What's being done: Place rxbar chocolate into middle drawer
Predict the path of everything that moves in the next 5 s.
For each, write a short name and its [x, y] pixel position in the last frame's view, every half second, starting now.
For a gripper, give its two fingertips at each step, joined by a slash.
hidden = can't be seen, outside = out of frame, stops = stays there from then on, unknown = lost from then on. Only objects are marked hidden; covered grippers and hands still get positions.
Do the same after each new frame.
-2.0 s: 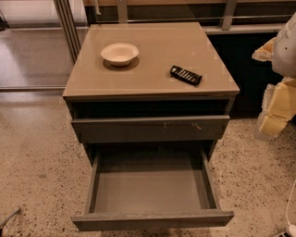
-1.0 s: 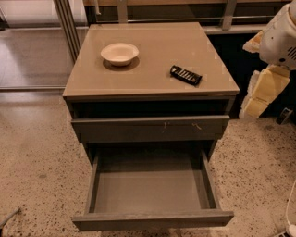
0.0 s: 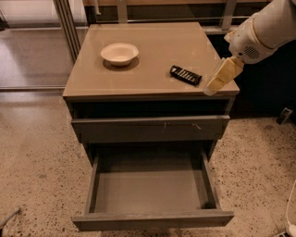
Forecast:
robot gripper: [208, 93]/[209, 83] [202, 91]/[203, 81] [197, 89]/[198, 79] [192, 87]/[194, 77] [180, 86]/[183, 74] [174, 87]/[179, 74] [171, 89]/[177, 74] [170, 90]/[176, 75] [170, 88]/[177, 76] [172, 87]/[177, 77] [173, 86]/[177, 79]

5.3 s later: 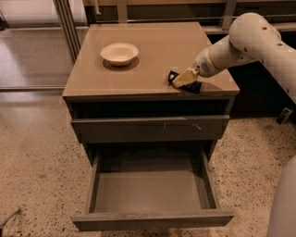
black chocolate RXBAR: [185, 82] [187, 85] [188, 87] [186, 91] [184, 99] [182, 122] [179, 147] [180, 155] [180, 163] [177, 175] [176, 180]
robot gripper: [174, 85]/[178, 80] [177, 88]/[179, 82] [178, 91]/[180, 84] [177, 95]/[179, 87] [176, 104]/[177, 94] [173, 128]/[174, 116] [172, 154]/[172, 140] [172, 161]/[172, 147] [172, 168]/[172, 155] [170, 180]/[170, 167] [170, 185]/[169, 172]

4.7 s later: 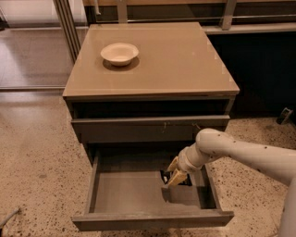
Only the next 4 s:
black chocolate RXBAR: [176, 178] [176, 180] [175, 182] [174, 182] [173, 181] [172, 179] [172, 178] [171, 174] [170, 175]
robot gripper: [170, 184]/[169, 171] [170, 186]/[169, 173] [169, 188]/[168, 175] [169, 188]/[168, 175] [168, 186]/[167, 174] [167, 184]/[166, 172] [167, 184]/[166, 171] [167, 182]/[166, 164] [168, 191]/[168, 155]

